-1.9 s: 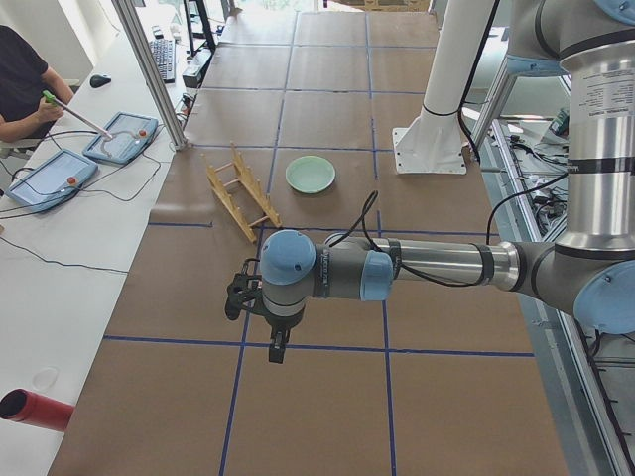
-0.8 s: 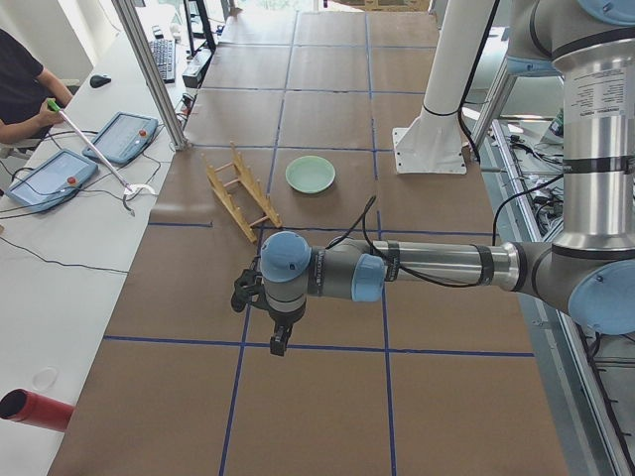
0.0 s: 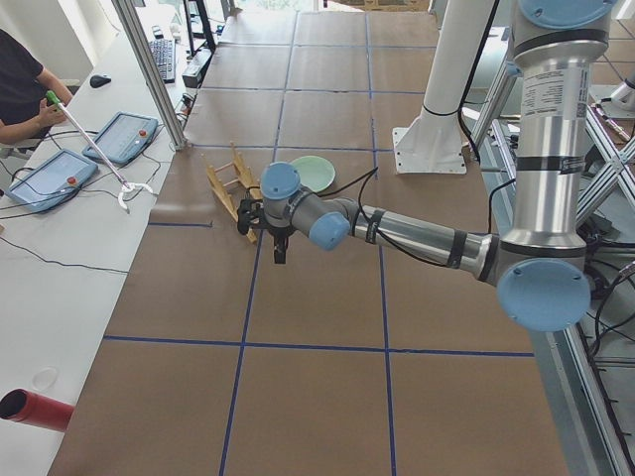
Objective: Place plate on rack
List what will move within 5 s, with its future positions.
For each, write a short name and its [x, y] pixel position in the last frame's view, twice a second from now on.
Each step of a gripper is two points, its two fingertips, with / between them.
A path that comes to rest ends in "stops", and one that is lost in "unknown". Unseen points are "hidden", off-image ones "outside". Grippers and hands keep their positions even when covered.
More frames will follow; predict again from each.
light green plate: [311, 175] [311, 175] [311, 175] [311, 175] [311, 175] [311, 175] [311, 175] [303, 175] [280, 165] [250, 150] [220, 136]
robot gripper: [280, 264]/[280, 256] [286, 228]/[286, 221] [291, 192]/[293, 186] [295, 166]/[297, 160] [293, 166]/[296, 160] [294, 168]/[297, 163] [295, 167]/[297, 164] [296, 160]/[297, 156] [277, 148]/[278, 144] [247, 134]/[247, 130] [216, 120]/[216, 116]

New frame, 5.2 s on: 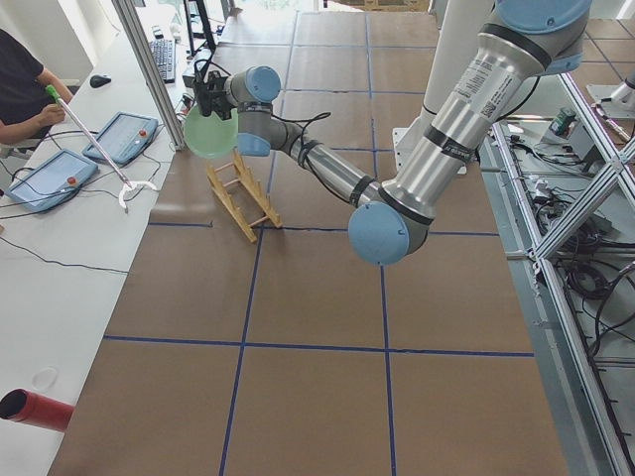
light green plate: [210, 131] [211, 135] [212, 140] [215, 148] [218, 154] stops
robot gripper: [206, 116]/[206, 111] [208, 125]/[208, 120] [209, 133]/[209, 128] [212, 143]/[212, 138] [215, 150]/[215, 145] [217, 152]/[217, 147] [216, 183]/[218, 174] [216, 239]/[219, 231] [216, 296]/[220, 287] [242, 339]/[246, 329] [261, 362]/[264, 353]

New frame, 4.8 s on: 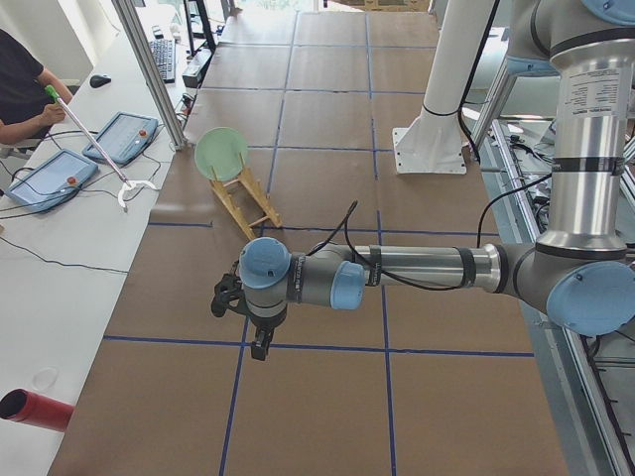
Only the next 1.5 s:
robot gripper: [258, 360]/[261, 350] [265, 365]/[268, 355] [273, 370]/[276, 360] [278, 374]/[281, 364]

